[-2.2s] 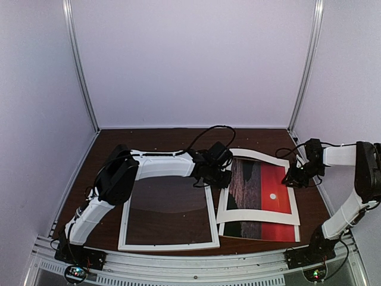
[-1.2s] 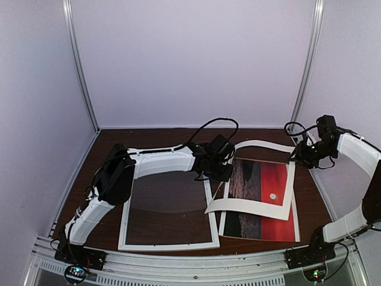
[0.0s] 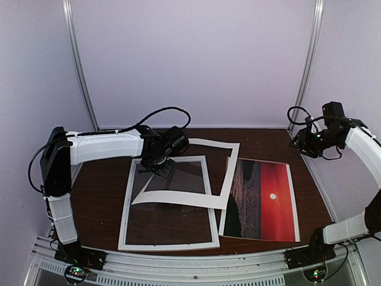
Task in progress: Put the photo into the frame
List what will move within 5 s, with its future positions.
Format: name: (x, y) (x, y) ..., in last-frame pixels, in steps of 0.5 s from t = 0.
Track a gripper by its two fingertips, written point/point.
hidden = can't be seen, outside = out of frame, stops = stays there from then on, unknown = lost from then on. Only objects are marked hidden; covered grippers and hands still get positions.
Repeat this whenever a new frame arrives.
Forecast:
white mat board: (188, 172) (170, 186) (159, 195) (160, 196) (160, 197) (161, 198) (163, 199) (165, 200) (168, 200) stops
robot's left gripper: (158, 168)/(158, 168) (130, 178)/(132, 179) (124, 182)/(126, 183) (126, 184)/(130, 186) (115, 189)/(130, 193) (117, 201)/(134, 199) (122, 206)/(135, 203) (124, 206)/(132, 203) (127, 206)/(134, 204) (131, 210)/(138, 208) (126, 195)/(138, 192)
robot's right gripper: (289, 145)/(298, 151) (277, 150)/(286, 155) (270, 153)/(279, 157) (265, 156)/(275, 160) (253, 158)/(264, 161) (246, 164)/(256, 166) (243, 166)/(253, 168) (241, 168)/(251, 170) (239, 169)/(249, 171) stops

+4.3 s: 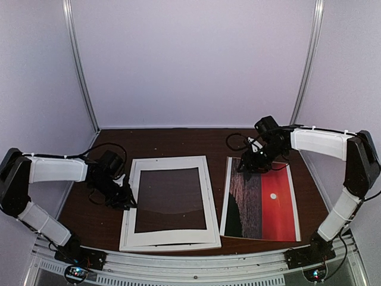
white mat board: (170, 200) (170, 201) (170, 201) (170, 201) (169, 201) (161, 197) stops
white picture frame: (170, 201) (170, 201) (170, 201) (170, 201) (169, 201) (161, 198) stops
robot's left gripper: (130, 209)/(137, 206) (127, 199)/(139, 196) (132, 191)/(146, 189) (135, 190)/(149, 191) (131, 188)/(145, 189) (127, 177)/(140, 176) (153, 161)/(169, 162) (199, 178)/(215, 182) (216, 189)/(231, 194) stops
robot's right gripper: (238, 171)/(248, 173) (238, 172)/(249, 173) (252, 169)/(264, 169) (258, 175)/(271, 175) (260, 177)/(272, 177) (278, 185)/(291, 187) (289, 189)/(301, 192) (288, 190)/(296, 193) (286, 192)/(294, 194) (281, 192)/(291, 195) (272, 190)/(281, 192)

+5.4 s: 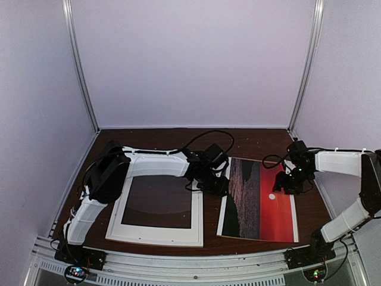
robot's left gripper: (216, 191)/(227, 194) (217, 192)/(226, 195) (220, 194)/(226, 196) (224, 196)/(228, 197) (221, 195)/(226, 196) (218, 193)/(227, 195) (218, 194)/(226, 196) (214, 193)/(226, 195) (209, 193)/(224, 195) stops
robot's right gripper: (274, 190)/(285, 192) (284, 193)/(295, 196) (282, 193)/(291, 196) (281, 191)/(289, 194) (282, 192)/(292, 195) (283, 195)/(293, 198) (277, 192)/(286, 195) (277, 194)/(287, 197) (280, 196)/(291, 198) (279, 195)/(289, 198) (277, 195)/(287, 198)

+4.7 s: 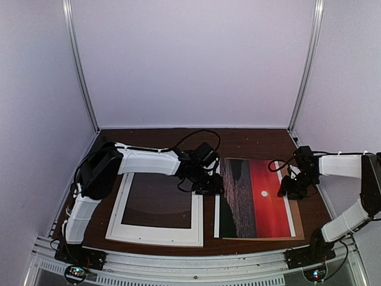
red sunset photo: (252, 197) (251, 197) (251, 195) (252, 191) (253, 185) (249, 187) (245, 187) (217, 158) (202, 153) (194, 162) (186, 172)
robot's left gripper: (211, 194)/(224, 193) (212, 196)/(223, 191) (214, 196)/(224, 190) (219, 193)/(227, 188) (225, 184)/(232, 176) (228, 180)/(233, 173) (224, 185)/(225, 185) (213, 162)/(213, 162) (151, 115)/(151, 115) (162, 145)/(162, 145) (187, 176)/(187, 176)
robot's right gripper: (278, 195)/(287, 198) (277, 195)/(286, 198) (277, 194)/(285, 198) (276, 194)/(285, 197) (275, 194)/(284, 197) (274, 193)/(282, 197) (273, 194)/(282, 197) (273, 175)/(284, 178) (263, 163)/(275, 166) (256, 163)/(267, 167) (249, 158)/(261, 166)

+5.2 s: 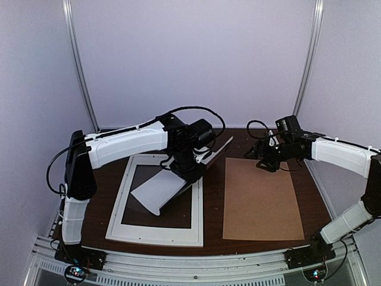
red sunset photo: (183, 176) (185, 181) (183, 184) (182, 185) (183, 186) (187, 185) (197, 192) (195, 196) (183, 195) (179, 195) (179, 195)
robot's left gripper: (193, 182)/(193, 182) (206, 188)/(206, 188) (208, 189)/(209, 190) (209, 192)/(213, 193) (209, 194)/(213, 196) (209, 193)/(221, 197) (185, 171)/(202, 179) (144, 156)/(162, 161) (116, 166)/(134, 167) (113, 176)/(131, 177) (115, 181)/(132, 178)
robot's right gripper: (244, 156)/(256, 165) (226, 157)/(237, 168) (222, 158)/(232, 168) (222, 160)/(230, 168) (225, 165)/(230, 170) (230, 167)/(230, 167) (234, 161)/(234, 161) (226, 168)/(226, 168) (211, 170)/(211, 170) (206, 166)/(209, 168) (207, 167)/(207, 167)

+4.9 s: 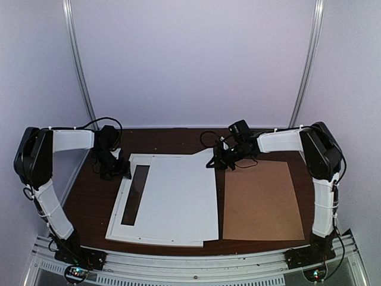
white mat board: (161, 197) (161, 197) (165, 198) (170, 198) (175, 198) stops
white picture frame: (161, 198) (161, 198) (165, 199) (170, 199) (175, 199) stops
red sunset photo: (179, 195) (179, 195) (179, 195) (180, 195) (181, 195) (182, 195) (182, 189) (181, 174) (177, 165) (170, 164) (161, 174)
robot's left gripper: (114, 180)/(131, 178) (121, 183)/(136, 179) (130, 188)/(144, 181) (133, 189)/(148, 183) (133, 187)/(148, 181) (133, 187)/(148, 181) (132, 185)/(147, 179) (115, 171)/(133, 163) (100, 165)/(118, 156) (96, 165)/(115, 156) (90, 163)/(109, 154)
robot's right gripper: (207, 167)/(207, 167) (207, 167)/(207, 167) (207, 165)/(207, 165) (204, 162)/(205, 163) (206, 172)/(211, 175) (207, 183)/(210, 186) (208, 178)/(208, 178) (197, 155)/(197, 155) (186, 147)/(186, 147) (168, 127)/(168, 127) (176, 148)/(176, 148)

